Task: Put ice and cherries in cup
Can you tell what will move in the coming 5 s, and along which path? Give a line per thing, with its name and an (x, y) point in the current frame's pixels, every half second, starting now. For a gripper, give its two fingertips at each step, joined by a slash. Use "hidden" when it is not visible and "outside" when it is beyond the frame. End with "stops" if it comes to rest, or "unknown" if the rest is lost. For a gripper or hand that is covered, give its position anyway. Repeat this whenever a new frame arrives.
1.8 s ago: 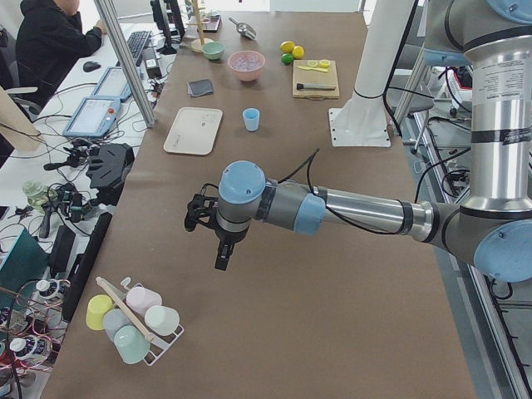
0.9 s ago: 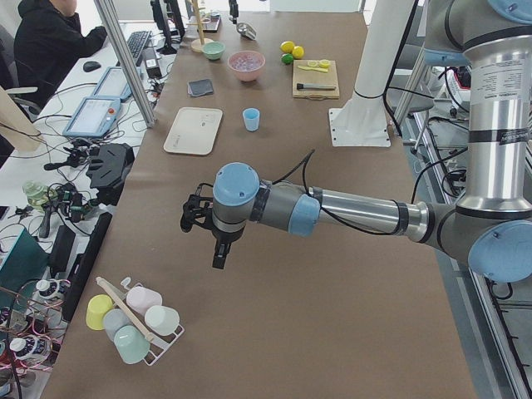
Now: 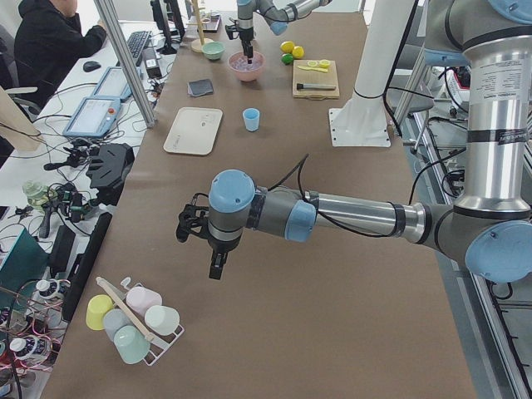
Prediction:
clear ice cube: (251, 66) (251, 66) (251, 66) (251, 66) (251, 66) (251, 67) (251, 70) (253, 84) (256, 108) hidden hidden
robot's right gripper: (251, 65)/(247, 57) (251, 67)/(248, 60) (253, 68)/(250, 61) (254, 69)/(251, 63) (253, 68)/(252, 66) (251, 64)/(250, 62) (245, 59)/(244, 57) (257, 89)/(257, 87) (259, 111)/(258, 107) (254, 117)/(254, 114) (250, 116)/(250, 108)

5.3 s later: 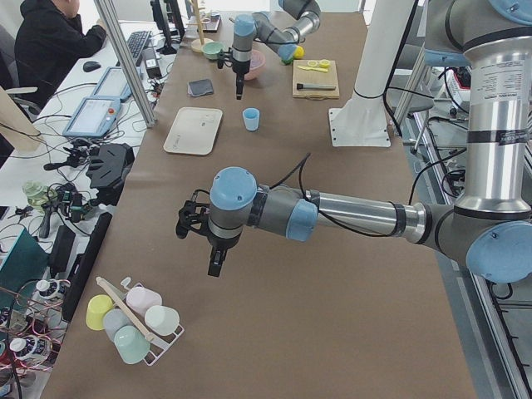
clear ice cube: hidden hidden (247, 67) (247, 67) (247, 67) (247, 67) (246, 67) (245, 66) (245, 73) (247, 90) (248, 108)
robot's left gripper: (215, 269)/(223, 239) (215, 268)/(223, 238) (214, 265)/(223, 235) (214, 265)/(223, 235) (215, 266)/(224, 236) (215, 265)/(224, 236) (214, 265)/(223, 235) (215, 265)/(224, 235) (215, 264)/(224, 234) (211, 259)/(221, 230) (210, 258)/(220, 229)
robot's right gripper: (239, 99)/(240, 88) (245, 67)/(242, 57) (249, 68)/(245, 59) (248, 70)/(244, 61) (248, 71)/(244, 61) (247, 71)/(245, 65) (247, 70)/(244, 65) (245, 62)/(243, 57) (245, 79)/(244, 74) (245, 105)/(244, 100) (248, 113)/(247, 107)

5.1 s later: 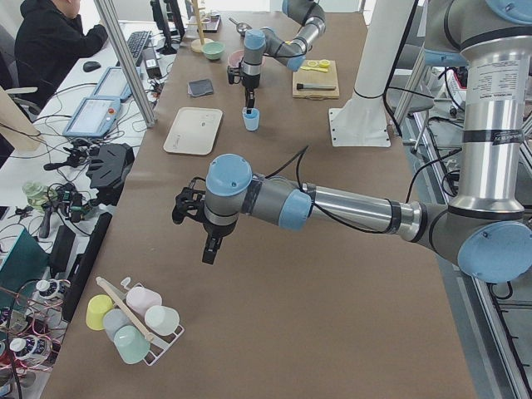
pair of dark red cherries: hidden hidden hidden hidden hidden (247, 182) (247, 182) (247, 181) (246, 179) (245, 177) (241, 155)
robot's left gripper: (210, 258)/(220, 229) (208, 257)/(219, 228) (202, 227)/(213, 202) (216, 191)/(224, 171) (232, 178)/(238, 161) (238, 181)/(243, 164) (243, 186)/(247, 169) (246, 186)/(250, 172) (247, 187)/(250, 174) (248, 181)/(248, 178) (245, 164)/(245, 161)
robot's right gripper: (249, 114)/(248, 109) (251, 115)/(249, 107) (236, 96)/(234, 86) (227, 54)/(222, 46) (239, 21)/(232, 15) (251, 15)/(244, 10) (251, 15)/(244, 9) (251, 15)/(244, 9) (251, 16)/(244, 11) stops

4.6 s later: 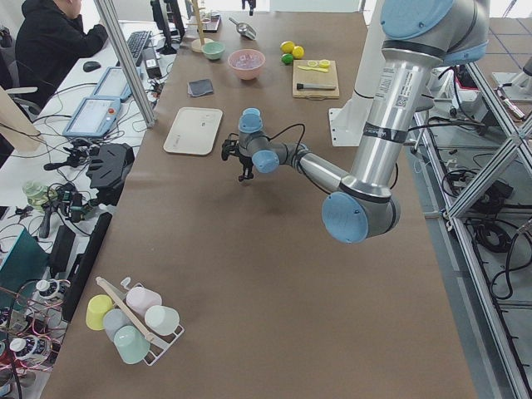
pair of dark red cherries: (245, 177) (240, 149) (235, 124) (241, 115) (247, 111) (251, 112) hidden hidden hidden hidden hidden
robot's left gripper: (248, 179)/(248, 176) (243, 158)/(244, 155) (237, 125)/(237, 123) (241, 112)/(241, 110) (250, 111)/(250, 109) (255, 112)/(255, 110) (254, 114)/(256, 102) (243, 127)/(245, 110) (221, 171)/(226, 152) (201, 221)/(211, 199) (211, 256)/(223, 231)

